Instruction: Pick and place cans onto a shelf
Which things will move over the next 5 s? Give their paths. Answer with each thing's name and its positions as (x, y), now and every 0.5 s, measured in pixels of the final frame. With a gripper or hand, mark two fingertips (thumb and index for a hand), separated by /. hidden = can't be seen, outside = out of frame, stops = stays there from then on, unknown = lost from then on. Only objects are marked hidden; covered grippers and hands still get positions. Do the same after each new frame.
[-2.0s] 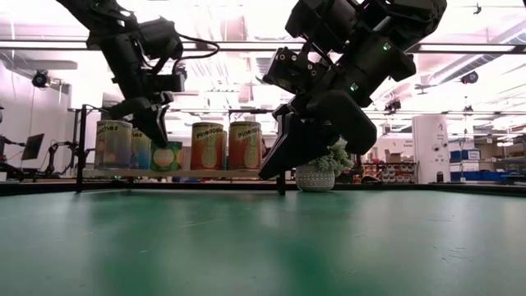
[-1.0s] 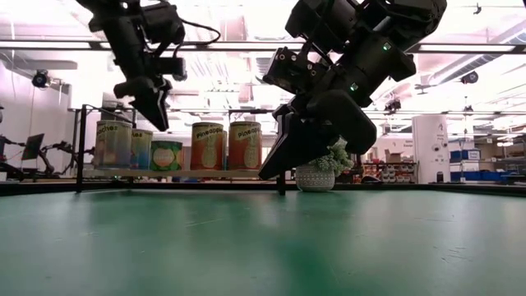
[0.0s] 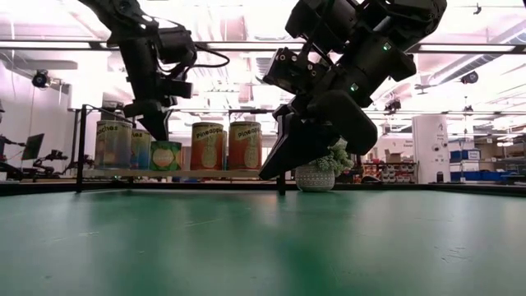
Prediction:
robot's left gripper: (165, 146)/(165, 146) (162, 145)/(162, 145) (164, 133)/(164, 133) (177, 101)/(177, 101) (193, 60)/(193, 60) (195, 71)/(195, 71) (198, 49)/(198, 49) (178, 22)/(178, 22) (171, 20)/(171, 20) stops
robot's right gripper: (262, 177)/(262, 177) (262, 177)/(262, 177) (261, 177)/(261, 177) (261, 169)/(261, 169) (276, 136)/(276, 136) (276, 95)/(276, 95) (235, 58)/(235, 58) (212, 87)/(212, 87) (209, 118)/(209, 118) (210, 123)/(210, 123) (210, 128)/(210, 128)

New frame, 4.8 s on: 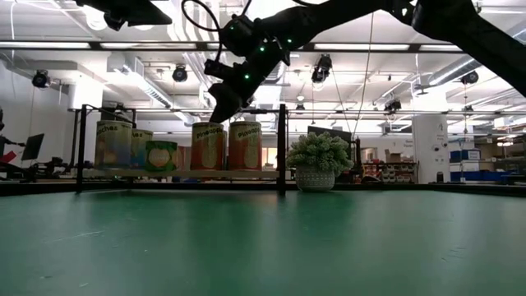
robot's left gripper: (172, 21)/(172, 21) (172, 21)/(172, 21) (172, 21)/(172, 21) (172, 21)/(172, 21) (172, 22)/(172, 22) (173, 20)/(173, 20) (164, 55)/(164, 55) (142, 103)/(142, 103) (143, 106)/(143, 106) (118, 119)/(118, 119) (119, 124)/(119, 124)
robot's right gripper: (211, 127)/(211, 127) (208, 127)/(208, 127) (208, 124)/(208, 124) (209, 111)/(209, 111) (211, 99)/(211, 99) (210, 56)/(210, 56) (261, 67)/(261, 67) (270, 56)/(270, 56) (271, 56)/(271, 56) (272, 62)/(272, 62) (272, 61)/(272, 61)

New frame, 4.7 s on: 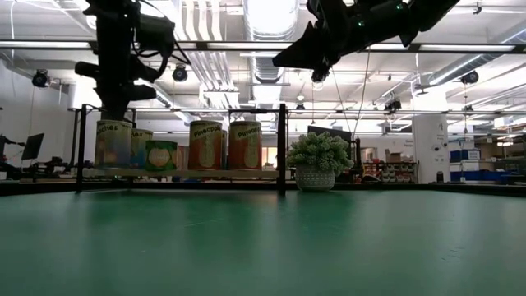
robot's left gripper: (118, 122)/(118, 122) (119, 124)/(119, 124) (120, 124)/(120, 124) (122, 125)/(122, 125) (124, 125)/(124, 125) (124, 123)/(124, 123) (143, 93)/(143, 93) (121, 23)/(121, 23) outside outside outside
robot's right gripper: (272, 62)/(272, 62) (272, 61)/(272, 61) (272, 61)/(272, 61) (272, 62)/(272, 62) (272, 62)/(272, 62) (272, 62)/(272, 62) (274, 60)/(274, 60) (305, 63)/(305, 63) (332, 63)/(332, 63) (360, 60)/(360, 60) (387, 62)/(387, 62)

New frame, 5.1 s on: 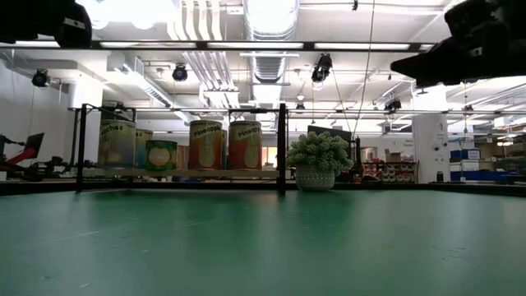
human hand: outside outside outside outside outside outside outside outside outside (216, 106)/(228, 110) (169, 115)/(182, 104)
robot's left gripper: outside (69, 1)/(69, 1) (73, 20)/(73, 20) (98, 32)/(98, 32) stops
robot's right gripper: (391, 63)/(391, 63) (411, 66)/(410, 66) (417, 78)/(417, 78) (405, 90)/(405, 90) stops

